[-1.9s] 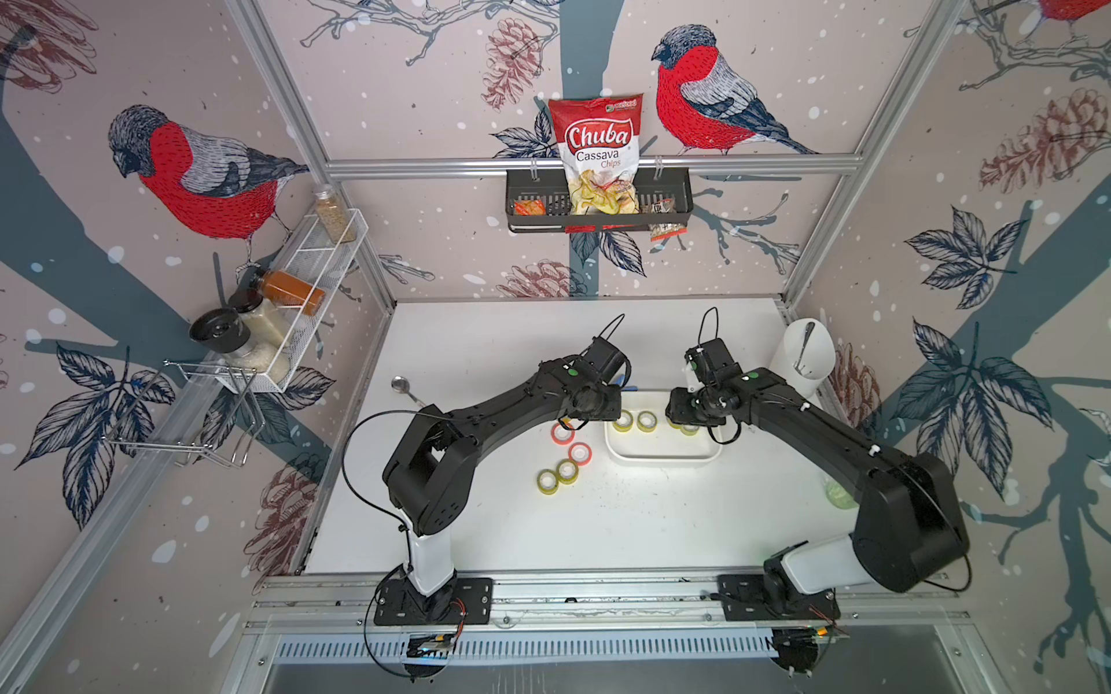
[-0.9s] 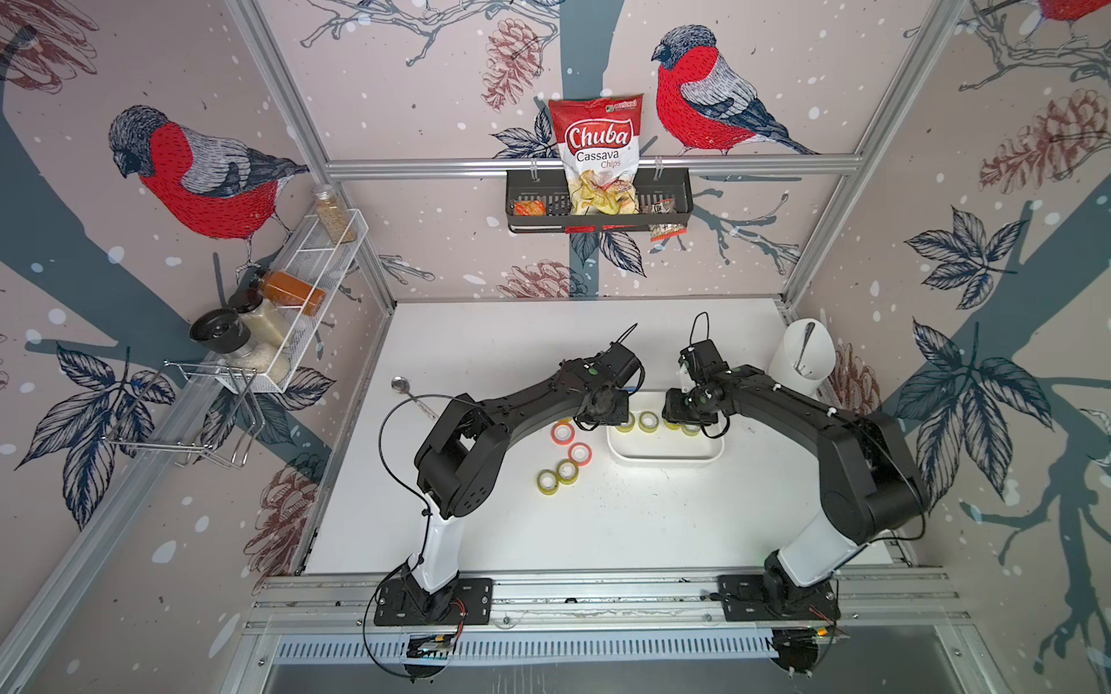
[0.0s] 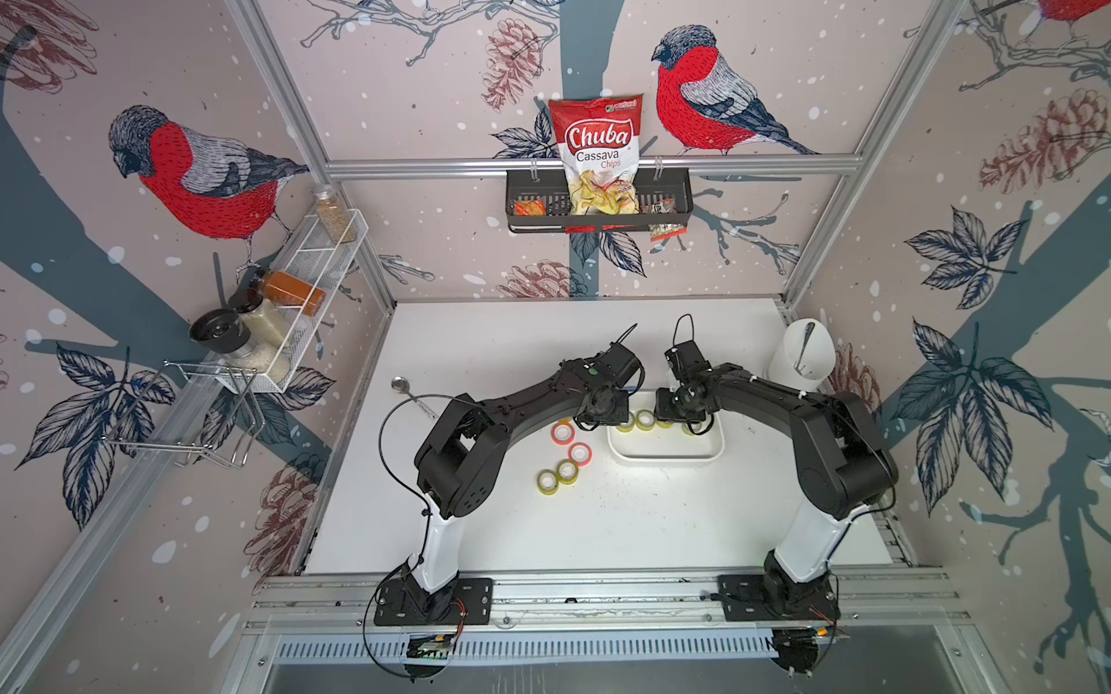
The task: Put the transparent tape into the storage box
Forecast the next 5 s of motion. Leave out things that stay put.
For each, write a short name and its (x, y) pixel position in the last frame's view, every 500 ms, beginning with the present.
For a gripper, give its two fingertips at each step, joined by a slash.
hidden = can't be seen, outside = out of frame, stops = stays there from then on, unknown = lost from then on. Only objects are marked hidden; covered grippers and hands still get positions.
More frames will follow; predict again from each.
clear tape roll: hidden hidden hidden (566, 394) (566, 394) (566, 394) (565, 394) (562, 392) (561, 387) (563, 378) (580, 369)
robot's left gripper: (607, 416)/(615, 416) (606, 415)/(617, 415) (603, 406)/(620, 405) (565, 416)/(582, 414) (532, 438)/(547, 435) (533, 430)/(548, 429) (537, 431)/(551, 430) (541, 434)/(555, 432) (541, 435)/(555, 433) (542, 432)/(556, 430) (550, 415)/(563, 413)
robot's right gripper: (655, 414)/(674, 416) (654, 408)/(678, 410) (661, 397)/(685, 399) (619, 414)/(642, 406) (582, 396)/(601, 392) (567, 394)/(582, 392) (570, 394)/(581, 393) (562, 389)/(572, 389) (559, 388)/(569, 388) (563, 387)/(568, 387) (577, 367)/(583, 367)

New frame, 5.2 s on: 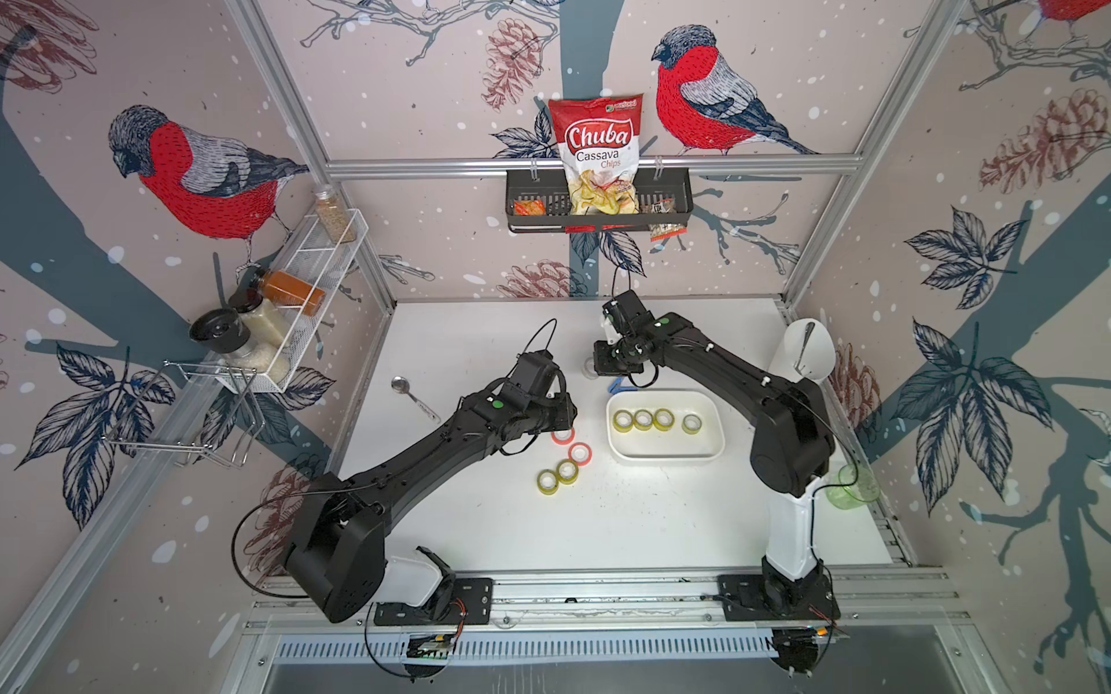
clear tape roll: (594, 366) (641, 390) (648, 406) (654, 422) (632, 432) stops
robot's left gripper: (563, 413)/(577, 412) (586, 412)/(602, 411) (606, 417)/(621, 416) (609, 418)/(624, 418) (610, 419)/(624, 418) (609, 420)/(623, 419) (609, 420)/(623, 419) (609, 417)/(623, 416) (589, 422)/(604, 421) (549, 430)/(565, 427) (525, 441)/(540, 437)
robot's right gripper: (595, 368)/(601, 368) (644, 393)/(650, 393) (676, 419)/(683, 420) (659, 422)/(665, 422) (634, 431)/(641, 431) (629, 442)/(637, 442) (628, 436)/(635, 436) (628, 422)/(640, 423) (635, 404)/(653, 406) (606, 401)/(624, 398) (570, 388)/(585, 384)

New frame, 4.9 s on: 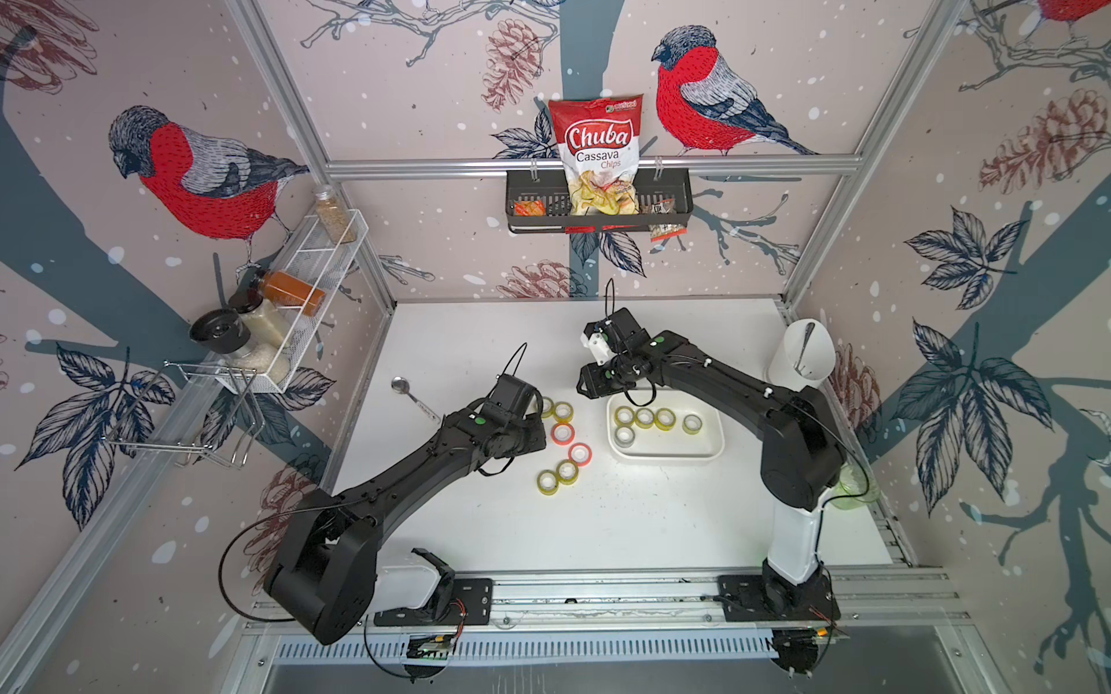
yellow transparent tape roll: (562, 411) (562, 411) (562, 410) (562, 410) (566, 396) (593, 387) (632, 396) (649, 423) (651, 436) stops
robot's left gripper: (528, 439)/(544, 435) (520, 445)/(537, 439) (520, 445)/(536, 440) (520, 446)/(536, 441) (527, 433)/(541, 429) (554, 422)/(568, 419) (586, 415)/(600, 414) (604, 419)/(617, 418) stops
robot's right gripper: (577, 390)/(593, 386) (564, 402)/(577, 397) (566, 413)/(577, 409) (566, 412)/(572, 410) (568, 394)/(573, 393) (594, 384)/(600, 383) (633, 399)/(639, 398) (652, 425)/(658, 424) (653, 437)/(659, 437) (651, 438)/(657, 438) (647, 429)/(654, 429)

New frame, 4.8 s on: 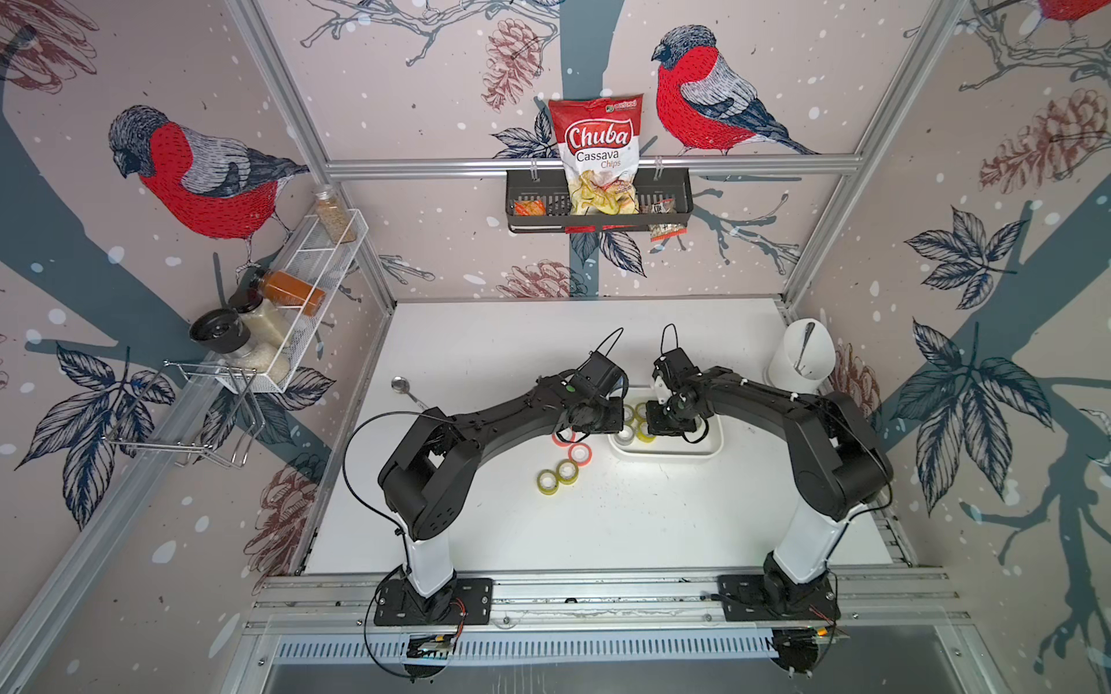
robot's left gripper: (610, 423)/(621, 423) (610, 423)/(621, 423) (608, 418)/(619, 418) (582, 419)/(593, 418) (536, 428)/(548, 425) (512, 439)/(523, 435) (511, 447)/(523, 442) (511, 448)/(523, 444) (517, 445)/(528, 441) (544, 429)/(555, 427) (586, 417)/(597, 416)
robot's right gripper: (649, 431)/(655, 431) (645, 426)/(656, 427) (641, 411)/(658, 411) (608, 397)/(625, 396) (553, 398)/(572, 393) (534, 407)/(559, 399) (532, 410)/(558, 401) (534, 410)/(553, 403) (536, 402)/(554, 396) (561, 404)/(580, 399) (608, 407)/(628, 404)

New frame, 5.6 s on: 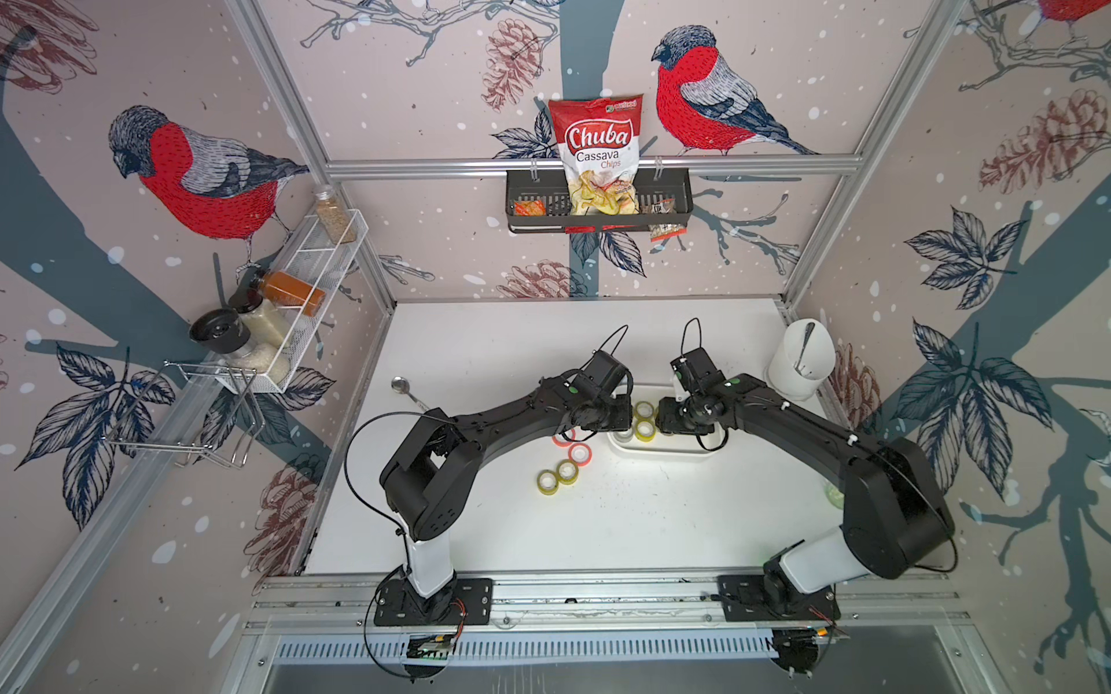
robot's left gripper: (621, 420)/(632, 419) (622, 421)/(632, 421) (622, 422)/(631, 421) (622, 422)/(631, 421) (621, 420)/(630, 420) (599, 430)/(612, 430) (562, 448)/(585, 448) (552, 464)/(568, 464) stops

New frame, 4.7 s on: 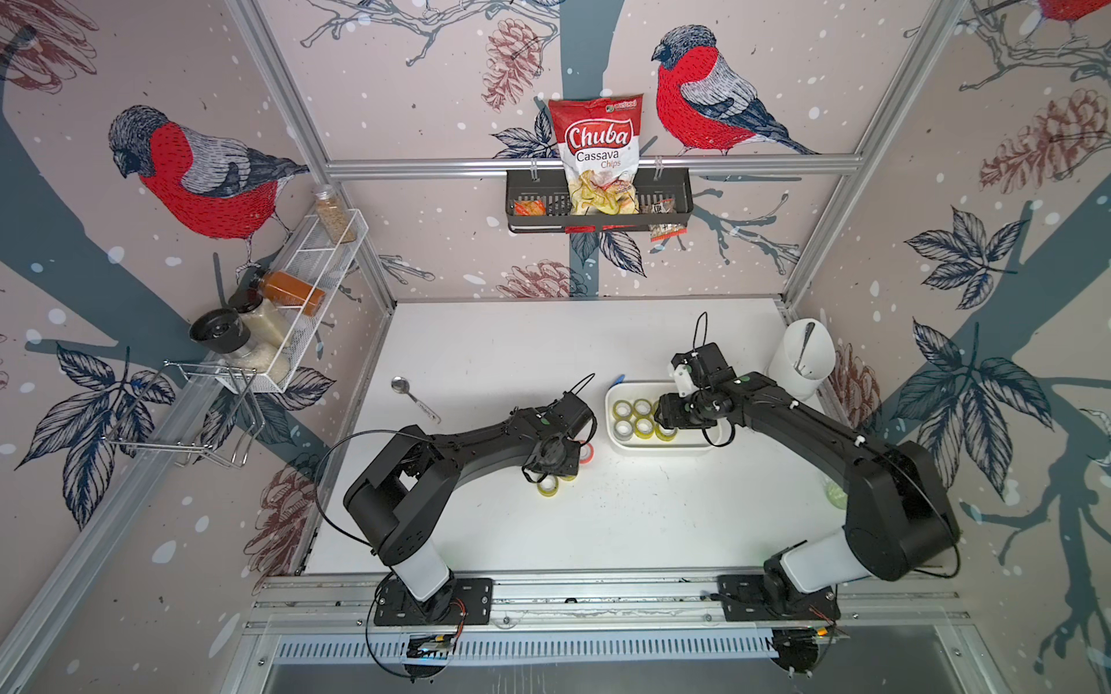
yellowish transparent tape roll: (568, 472) (577, 455) (609, 421) (646, 401) (666, 402) (680, 409) (689, 414) (689, 415) (689, 415) (689, 415) hidden
robot's left gripper: (559, 464)/(563, 465) (559, 457)/(563, 457) (595, 411)/(599, 411) (636, 393)/(640, 394) (667, 397)/(671, 398) (675, 409)/(680, 410) (680, 408)/(686, 409) (681, 409)/(687, 410) (679, 403)/(692, 405) (653, 406)/(672, 409) (606, 430)/(625, 434)
robot's right gripper: (655, 418)/(677, 418) (665, 410)/(686, 412) (696, 402)/(717, 407) (712, 407)/(733, 414) (716, 410)/(737, 418) (713, 416)/(732, 424) (712, 414)/(730, 423) (712, 414)/(730, 423) (712, 412)/(730, 420) (685, 405)/(708, 410) (666, 411)/(688, 413)

